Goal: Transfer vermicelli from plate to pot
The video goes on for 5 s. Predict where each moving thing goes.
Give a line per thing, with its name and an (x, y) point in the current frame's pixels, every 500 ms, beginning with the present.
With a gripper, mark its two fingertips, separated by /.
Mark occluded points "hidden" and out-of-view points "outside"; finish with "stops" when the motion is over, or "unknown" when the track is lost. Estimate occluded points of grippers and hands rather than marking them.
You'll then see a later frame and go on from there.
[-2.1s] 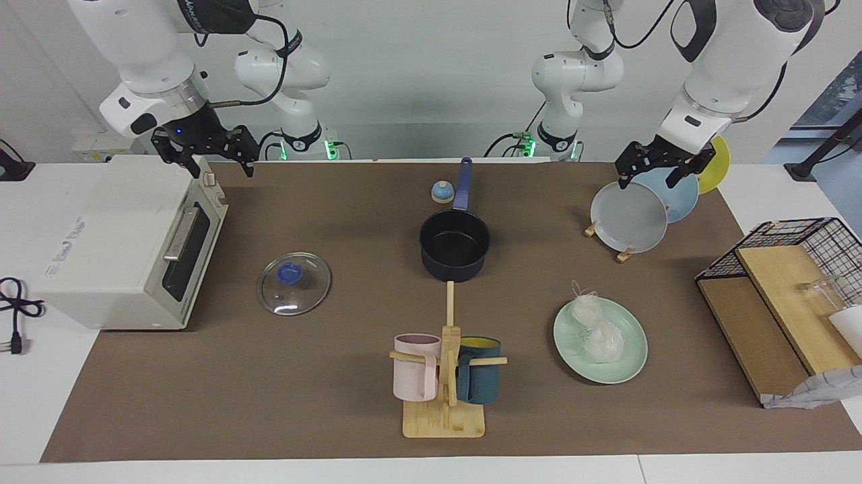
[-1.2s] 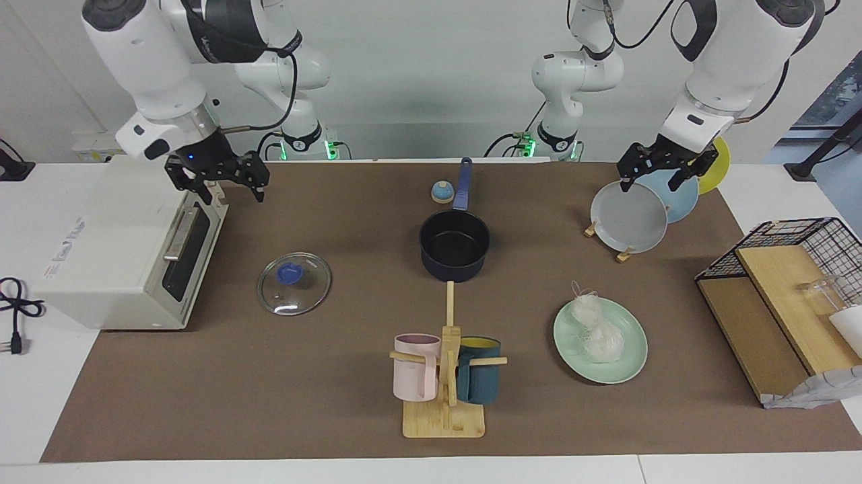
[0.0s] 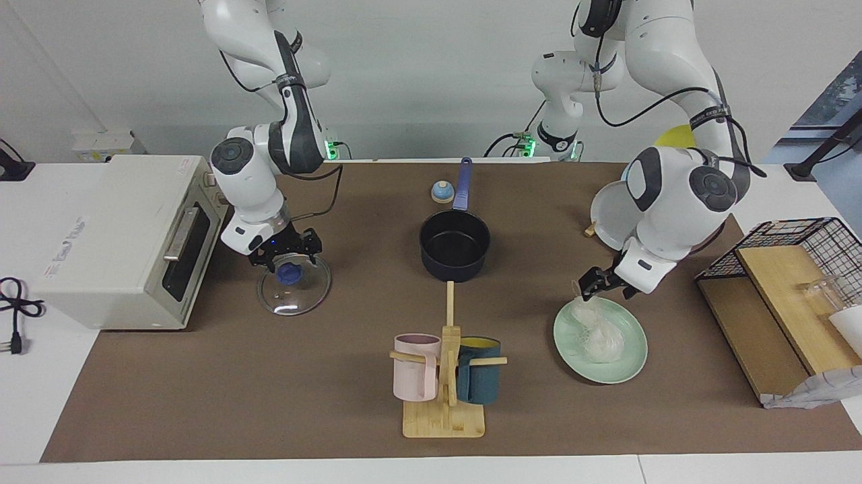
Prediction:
white vermicelli bundle: (595, 328) (595, 328) (596, 327) (602, 317) (589, 266) (505, 203) (448, 217) (449, 234) stops
glass lid with blue knob: (295, 284) (295, 284) (295, 284) (295, 284) (290, 285) (287, 282) (288, 275) (306, 261) (335, 251) (358, 242) (400, 213)
robot's left gripper: (590, 299)/(628, 296) (584, 330)/(622, 327) (595, 337)/(615, 335) (612, 328)/(620, 327) (600, 276)/(609, 275) (494, 197)/(503, 197) (446, 221)/(453, 221) (449, 241)/(457, 241) (454, 244)/(482, 243) (506, 221)/(545, 217) (586, 198)/(626, 195)
robot's right gripper: (275, 270)/(313, 263) (269, 279)/(306, 270) (270, 279)/(305, 271) (275, 282)/(307, 274) (280, 283)/(305, 276) (278, 280)/(302, 274) (280, 273)/(305, 266) (292, 257)/(318, 250) (325, 248)/(351, 241) (348, 238)/(374, 233) (392, 204)/(418, 202)

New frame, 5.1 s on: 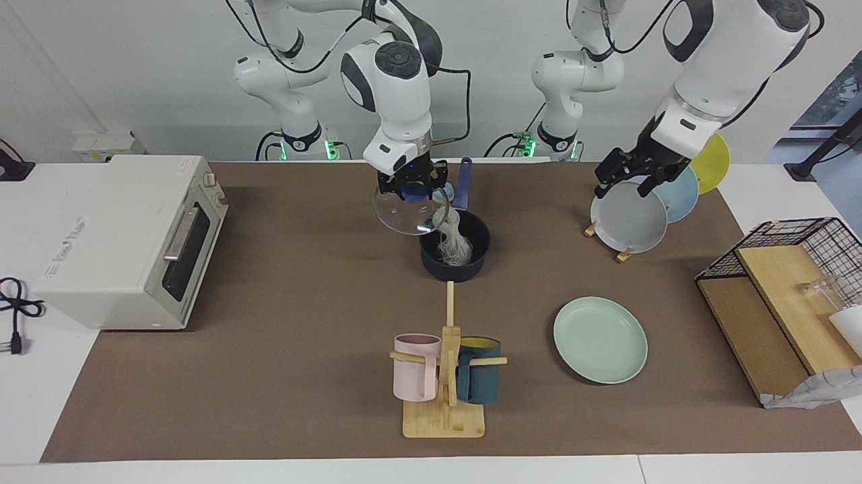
glass lid with blue knob: (411, 206) (441, 208) (441, 224) (443, 234) (446, 237) (448, 238) (454, 239) stops
robot's left gripper: (602, 196)/(642, 194) (643, 195)/(685, 193) (656, 194)/(700, 192) (652, 194)/(696, 193) (650, 193)/(694, 192) (642, 186)/(686, 185) stops
robot's right gripper: (403, 201)/(428, 199) (436, 203)/(460, 201) (434, 219)/(458, 216) (434, 230)/(458, 227) (438, 232)/(461, 228) (440, 232)/(464, 229) (447, 233)/(470, 230) stops

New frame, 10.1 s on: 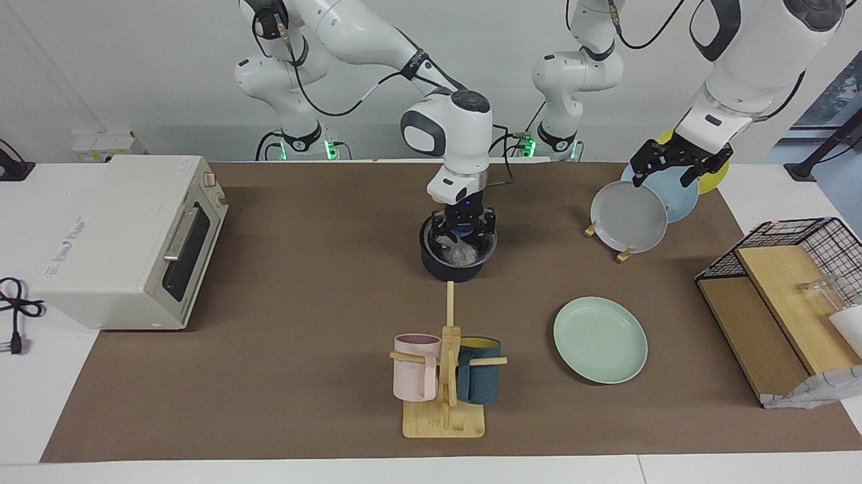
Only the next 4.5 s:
robot's right gripper: (455, 247)/(469, 247) (452, 249)/(466, 248) (450, 248)/(464, 247) (448, 249)/(462, 248) (437, 248)/(466, 247) (404, 237)/(444, 238) (286, 200)/(333, 199) (200, 179)/(250, 178) (198, 179)/(248, 178) (192, 175)/(241, 175)

